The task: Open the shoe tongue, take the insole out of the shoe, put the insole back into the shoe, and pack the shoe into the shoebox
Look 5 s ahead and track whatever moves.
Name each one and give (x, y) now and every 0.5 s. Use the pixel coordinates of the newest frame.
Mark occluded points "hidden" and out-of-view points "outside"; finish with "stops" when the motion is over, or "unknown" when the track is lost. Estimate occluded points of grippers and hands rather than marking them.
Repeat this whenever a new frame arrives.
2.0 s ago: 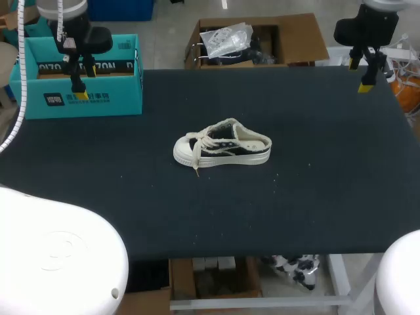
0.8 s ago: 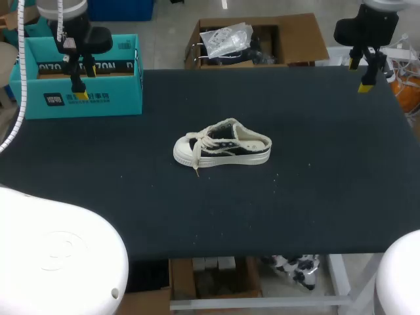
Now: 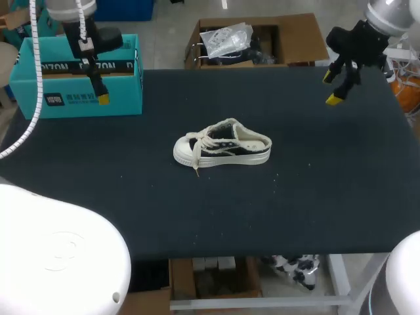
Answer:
robot's left gripper: (101, 90) (115, 95) (127, 93) (152, 96) (179, 102) (191, 107) (196, 110) (198, 113) (202, 113) (221, 118) (227, 125)
robot's right gripper: (330, 89) (314, 105) (311, 106) (292, 124) (280, 139) (270, 143) (264, 148) (261, 148) stops

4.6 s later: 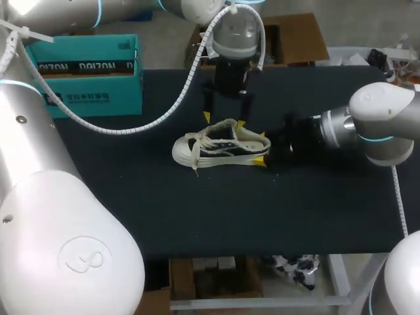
robot's left gripper: (224, 119) (227, 127) (223, 123) (193, 123) (185, 127) (182, 101) (190, 97) (206, 98) (223, 117) (223, 137) (224, 147)

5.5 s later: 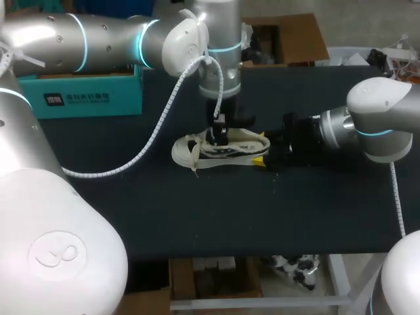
blue and white insole: (225, 148) (225, 148) (225, 146) (224, 143) (224, 135) (230, 133) (238, 139) (242, 142) (242, 141) (242, 141) (245, 137)
robot's left gripper: (223, 152) (224, 151) (224, 145) (224, 140) (222, 124) (230, 123) (239, 126) (245, 137) (251, 138) (256, 138) (256, 131)

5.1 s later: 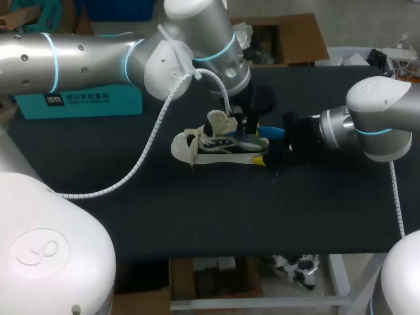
blue and white insole: (245, 136) (251, 120) (258, 113) (263, 102) (257, 94) (230, 84) (198, 85) (173, 91) (149, 98) (152, 95) (162, 90)
robot's left gripper: (256, 129) (258, 112) (265, 104) (266, 86) (266, 79) (230, 70) (189, 70) (153, 79) (135, 85) (132, 87) (141, 85)
robot's right gripper: (259, 148) (259, 148) (264, 149) (277, 143) (292, 122) (283, 109) (266, 103) (248, 108) (237, 116) (233, 120) (231, 120)

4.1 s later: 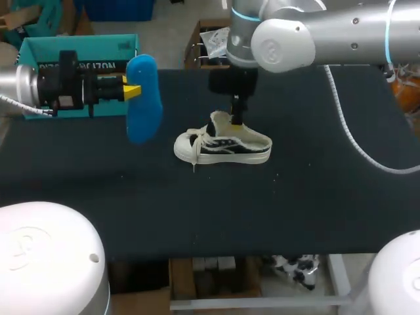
black and white canvas shoe: (222, 142) (222, 141) (223, 140) (224, 140) (228, 148) (234, 150) stops
blue and white insole: (144, 99) (154, 94) (164, 89) (176, 83) (187, 80) (184, 78) (188, 97) (194, 121) (197, 138) (198, 143) (200, 143)
robot's left gripper: (133, 85) (132, 86) (145, 83) (164, 70) (178, 65) (171, 65) (174, 72) (185, 102) (186, 123) (185, 126) (188, 124)
robot's right gripper: (236, 118) (233, 120) (230, 118) (233, 122) (238, 133) (247, 132) (256, 130) (257, 131) (262, 136) (270, 140) (269, 140)

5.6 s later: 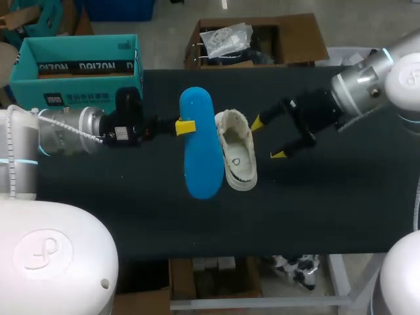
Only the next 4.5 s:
blue and white insole: (201, 144) (201, 144) (201, 144) (205, 141) (221, 133) (233, 132) (236, 135) (238, 141) (243, 151) (248, 160)
robot's left gripper: (189, 123) (189, 123) (189, 123) (191, 120) (210, 118) (221, 122) (225, 127) (224, 128) (210, 129) (212, 121)
robot's right gripper: (267, 141) (268, 142) (271, 143) (263, 139) (253, 144) (250, 155) (250, 156) (251, 158) (256, 169) (258, 172)

